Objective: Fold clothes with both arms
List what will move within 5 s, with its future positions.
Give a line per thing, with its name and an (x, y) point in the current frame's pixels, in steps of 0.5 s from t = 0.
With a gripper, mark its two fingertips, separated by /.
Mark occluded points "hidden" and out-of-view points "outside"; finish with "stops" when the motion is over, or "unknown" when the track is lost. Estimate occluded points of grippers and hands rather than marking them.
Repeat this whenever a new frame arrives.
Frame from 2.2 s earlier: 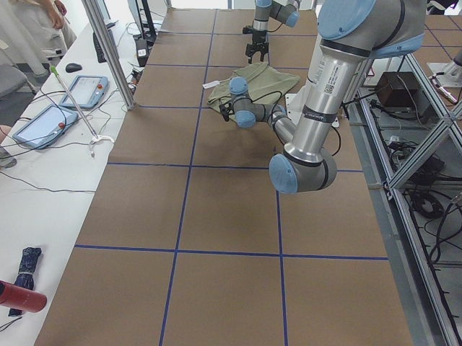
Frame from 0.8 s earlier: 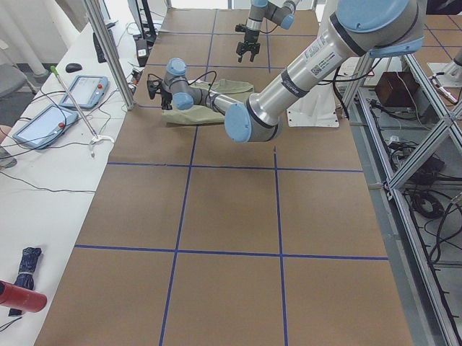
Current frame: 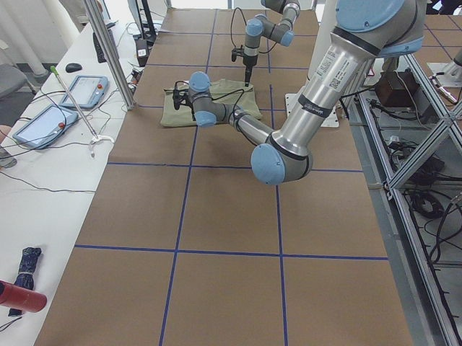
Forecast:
robot's right gripper: (247, 86)/(249, 78) (249, 92)/(245, 82) (251, 92)/(247, 81) (251, 91)/(247, 79) (249, 81)/(244, 69) (252, 74)/(247, 63) (248, 84)/(243, 72) (247, 88)/(244, 81) (250, 88)/(246, 81) (251, 88)/(248, 82) (249, 85)/(249, 84)

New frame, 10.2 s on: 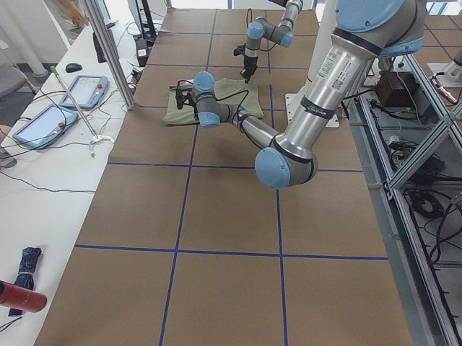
olive green shirt: (214, 102) (214, 102) (214, 102) (214, 102) (214, 102) (214, 102) (215, 101) (216, 101) (212, 99) (208, 98) (204, 97)
robot's left gripper: (196, 118)/(195, 106) (212, 111)/(208, 100) (243, 114)/(238, 103) (258, 118)/(254, 108) (261, 119)/(258, 111) (259, 114)/(259, 113) (259, 113)/(258, 113) (260, 109)/(260, 108) (252, 92)/(251, 91) (221, 89)/(220, 88) (200, 92)/(200, 92)
robot's right gripper: (247, 84)/(248, 83) (248, 81)/(249, 81) (251, 81)/(252, 81) (252, 81)/(253, 81) (252, 81)/(253, 80) (252, 81)/(253, 80) (257, 82)/(257, 82) (263, 83)/(264, 83) (261, 75)/(262, 75) (238, 67)/(239, 66) (214, 70)/(215, 70)

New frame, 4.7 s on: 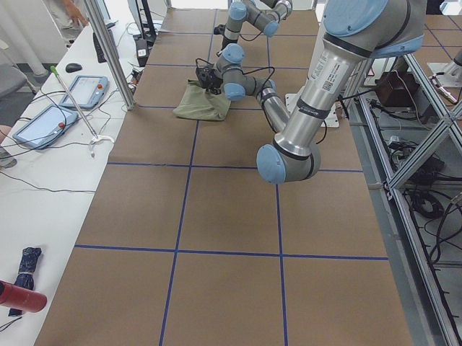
robot's left gripper: (208, 90)/(208, 89) (194, 96)/(194, 95) (172, 104)/(172, 102) (167, 114)/(165, 99) (168, 123)/(170, 107) (161, 145)/(170, 129) (155, 181)/(169, 164) (173, 216)/(184, 195) (184, 235)/(195, 212) stops
robot's right gripper: (225, 67)/(226, 67) (207, 73)/(208, 73) (193, 73)/(194, 72) (181, 63)/(187, 57) (180, 53)/(187, 46) (189, 31)/(194, 25) (206, 15)/(208, 9) (213, 7)/(214, 1) (218, 7)/(218, 1) (221, 7)/(221, 1) (222, 8)/(223, 2)

